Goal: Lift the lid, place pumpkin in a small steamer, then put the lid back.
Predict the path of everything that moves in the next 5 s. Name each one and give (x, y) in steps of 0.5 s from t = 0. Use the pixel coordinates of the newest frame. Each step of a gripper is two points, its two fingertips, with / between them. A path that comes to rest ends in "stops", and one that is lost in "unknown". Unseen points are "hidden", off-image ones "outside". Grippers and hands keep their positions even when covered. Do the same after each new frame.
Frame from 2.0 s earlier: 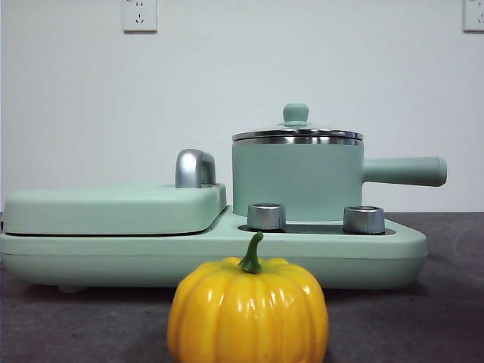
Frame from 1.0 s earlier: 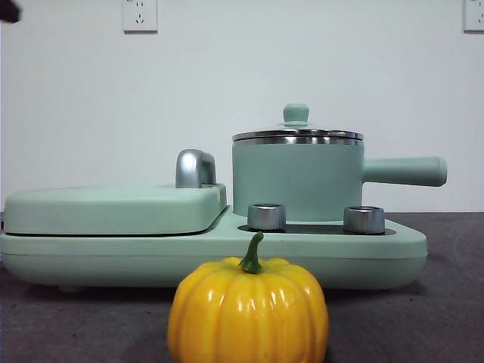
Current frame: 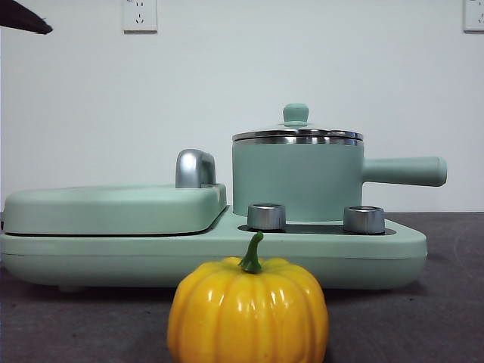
glass lid with green knob: (297, 128) (297, 128) (297, 128) (297, 128) (297, 128) (297, 128) (299, 128) (299, 128) (287, 112) (252, 77) (198, 52)
left gripper: (51, 30)/(79, 0) (126, 30)/(165, 0) (217, 49)/(267, 3) (260, 88)/(313, 62) (272, 114)/(324, 98) (279, 123)/(329, 113) (288, 123)/(317, 119) (290, 123)/(314, 119) (276, 104)/(302, 100) (239, 64)/(269, 58) (183, 37)/(215, 33)

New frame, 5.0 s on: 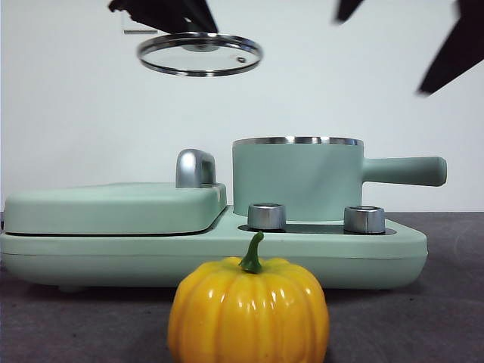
glass lid with green knob: (200, 52) (152, 52) (136, 39) (134, 40) (133, 41) (127, 42) (126, 42) (126, 42) (126, 42) (127, 43) (143, 47)
yellow pumpkin: (248, 310) (248, 310) (248, 310) (247, 311) (265, 287) (279, 93) (292, 115) (293, 163) hidden hidden hidden
left gripper: (185, 37)/(216, 33) (141, 35)/(172, 34) (125, 20)/(158, 20) (123, 22)/(154, 21) (122, 22)/(154, 21) (116, 24)/(148, 24) (116, 24)/(147, 24) (116, 24)/(147, 24) (116, 24)/(147, 24) (117, 25)/(148, 25) (132, 28)/(164, 28)
right gripper: (339, 21)/(422, 93) (207, 137)/(315, 185) (172, 259)/(304, 271) (161, 334)/(308, 314) (200, 321)/(324, 293) (237, 101)/(321, 117) (260, 124)/(324, 130) (264, 174)/(323, 173) (259, 178)/(321, 175) (266, 139)/(332, 140) (314, 20)/(380, 33)

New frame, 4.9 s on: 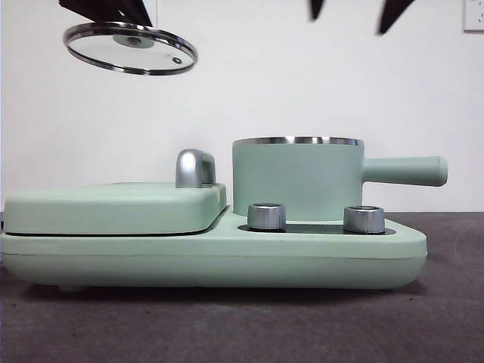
glass lid with green knob: (131, 47) (191, 50) (262, 71) (294, 96) (300, 116) (298, 125) stops
left gripper: (120, 28)/(152, 28) (180, 28)/(211, 27) (250, 53)/(281, 49) (283, 83)/(311, 78) (291, 106)/(316, 101) (288, 118)/(314, 114) (288, 119)/(313, 115) (287, 120)/(313, 116) (288, 122)/(314, 118) (286, 124)/(321, 118) (262, 96)/(312, 76)

